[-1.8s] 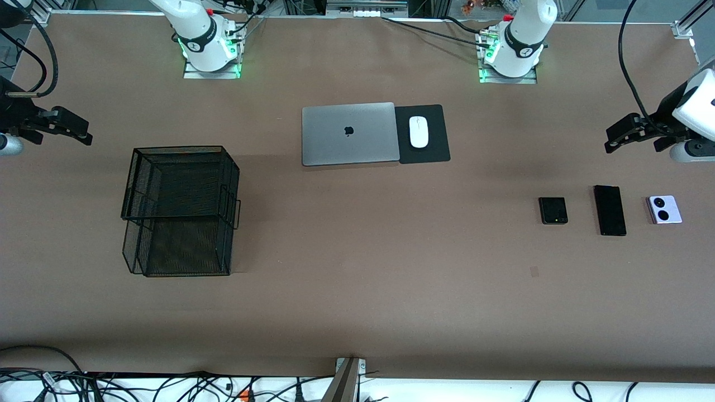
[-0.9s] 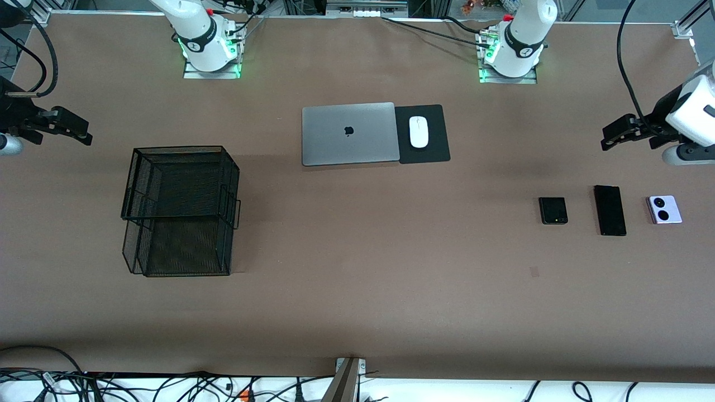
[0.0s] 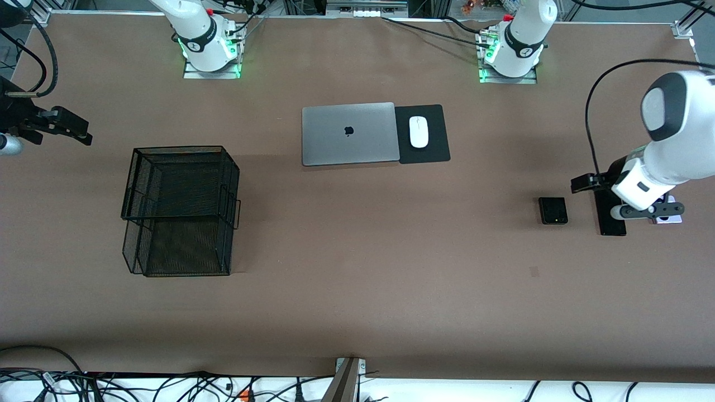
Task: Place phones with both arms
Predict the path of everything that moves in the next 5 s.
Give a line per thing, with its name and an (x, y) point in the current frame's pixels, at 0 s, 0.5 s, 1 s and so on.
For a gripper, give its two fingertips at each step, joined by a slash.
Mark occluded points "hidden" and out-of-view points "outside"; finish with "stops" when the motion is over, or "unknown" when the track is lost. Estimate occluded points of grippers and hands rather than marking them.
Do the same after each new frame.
small square black folding phone: (553, 210) (553, 210) (553, 210) (553, 210) (553, 210) (553, 211) (548, 213) hidden hidden hidden (370, 210)
robot's left gripper: (573, 190)/(608, 188) (551, 206)/(582, 205) (544, 212)/(574, 212) (539, 212)/(568, 212) (538, 212)/(567, 211) (541, 213)/(564, 212) (533, 214)/(559, 215) (464, 218)/(490, 225) (385, 217)/(409, 220) (357, 208)/(382, 212) (376, 210)/(406, 211)

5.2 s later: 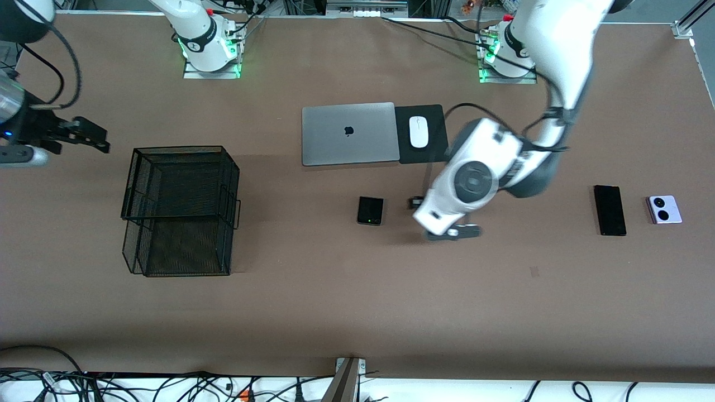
small square black folding phone: (370, 210) (370, 210) (370, 210) (370, 210) (370, 210) (370, 210) (370, 210) (370, 211) (367, 209) (353, 197) (301, 182)
long black smartphone: (610, 210) (610, 210) (610, 210) (610, 210) (610, 210) (610, 210) (611, 210) (611, 210) (610, 209) (603, 208) (564, 209)
robot's left gripper: (424, 205)/(457, 202) (528, 208)/(565, 206) (600, 213)/(637, 214) (610, 219)/(644, 222) (608, 215)/(639, 220) (603, 215)/(632, 219) (602, 211)/(630, 213) (598, 210)/(625, 212) (600, 211)/(622, 212) (597, 207)/(620, 209) (558, 211)/(582, 210)
robot's right gripper: (64, 151)/(108, 150) (168, 170)/(208, 172) (297, 174)/(333, 179) (353, 178)/(385, 184) (356, 194)/(386, 199) (354, 206)/(382, 212) (357, 208)/(385, 213) (359, 210)/(382, 214) (353, 209)/(377, 215) (345, 191)/(373, 197) (278, 178)/(310, 181)

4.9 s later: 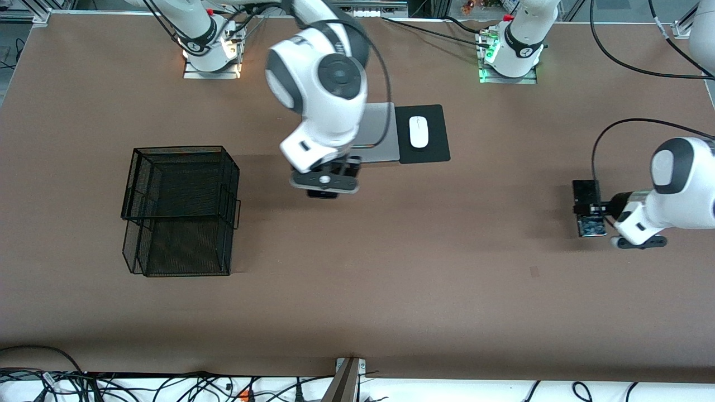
small square black folding phone: (324, 183) (240, 177) (156, 171) (152, 181) (154, 191) stops
long black smartphone: (589, 208) (496, 213) (403, 219) (379, 216) (361, 213) stops
robot's left gripper: (573, 210)/(597, 208) (494, 213)/(518, 210) (392, 221)/(415, 216) (355, 214)/(377, 211) (348, 216)/(376, 212) (426, 213)/(458, 203) (520, 211)/(555, 204) (613, 214)/(649, 210) (662, 217)/(698, 217) (662, 211)/(694, 213) (658, 213)/(689, 215)
robot's right gripper: (303, 177)/(334, 182) (191, 170)/(224, 171) (135, 170)/(164, 169) (136, 183)/(163, 182) (129, 190)/(161, 188) (118, 189)/(154, 186) (189, 187)/(228, 188) (302, 187)/(337, 191) (339, 191)/(371, 191) (347, 203)/(377, 201) (344, 210)/(373, 207)

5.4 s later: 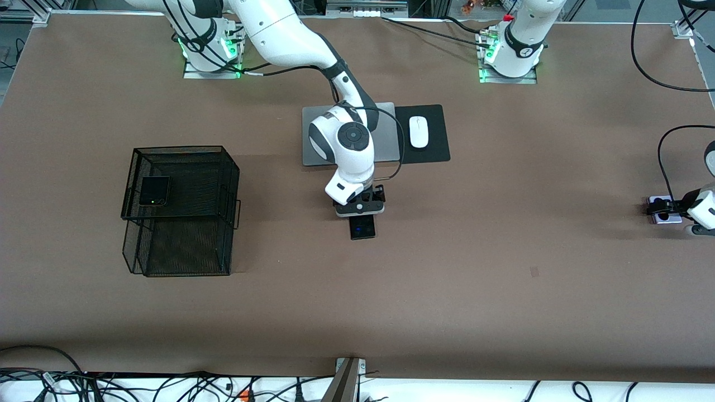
long black smartphone: (361, 213) (361, 213) (362, 213) (316, 201) (267, 188) (219, 175) (191, 173) (192, 175) (193, 178) stops
lavender folding phone: (664, 209) (664, 210) (660, 211) (599, 212) (533, 213) (467, 213) (402, 214) (368, 214) (360, 214) stops
robot's left gripper: (650, 212)/(680, 213) (650, 212)/(676, 213) (647, 214)/(672, 215) (625, 208)/(651, 208) (551, 221)/(579, 221) (454, 217)/(482, 216) (386, 224)/(411, 222) (348, 213)/(371, 214) (354, 221)/(381, 219) (439, 196)/(474, 191) (550, 194)/(592, 198)
robot's right gripper: (344, 210)/(373, 208) (348, 211)/(371, 209) (348, 210)/(372, 208) (345, 195)/(371, 194) (299, 177)/(329, 178) (199, 174)/(231, 176) (168, 170)/(197, 170) (177, 167)/(204, 167) (177, 171)/(204, 172) (177, 173)/(209, 175) (165, 166)/(202, 167)

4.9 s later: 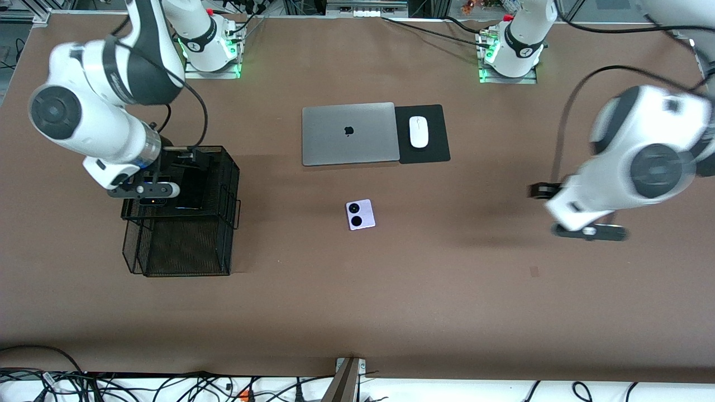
robot's left gripper: (537, 194)/(577, 196) (619, 185)/(668, 196) (629, 183)/(677, 194) (638, 188)/(686, 193) (635, 156)/(686, 159) (632, 146)/(681, 148) (631, 150)/(681, 151) stops
robot's right gripper: (166, 167)/(203, 167) (210, 160)/(248, 164) (301, 178)/(335, 187) (342, 186)/(375, 189) (346, 204)/(377, 201) (349, 219)/(378, 213) (347, 223)/(375, 217) (347, 223)/(375, 218) (348, 223)/(373, 219) (351, 219)/(376, 215) (332, 197)/(361, 196)

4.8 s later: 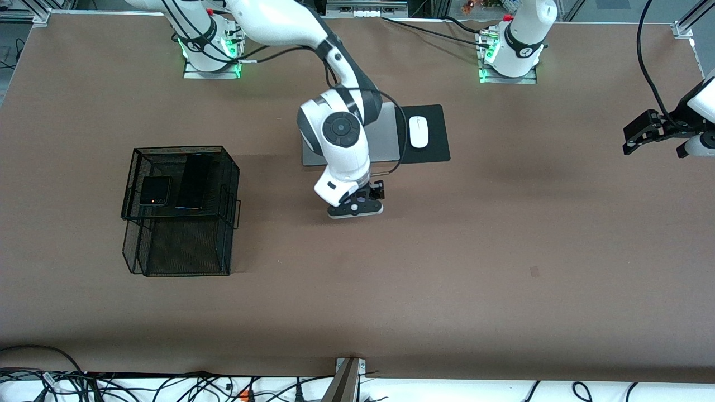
lavender folding phone: hidden (277, 184) (196, 196) (153, 225) (180, 239) stops
robot's right gripper: (344, 207)/(372, 205) (291, 186)/(324, 186) (164, 202)/(200, 201) (138, 231)/(168, 231) (165, 244)/(192, 244) (164, 242)/(193, 244) (153, 247)/(185, 248) (132, 219)/(169, 219) (127, 201)/(168, 202) (111, 173)/(154, 174) (59, 142)/(104, 144)

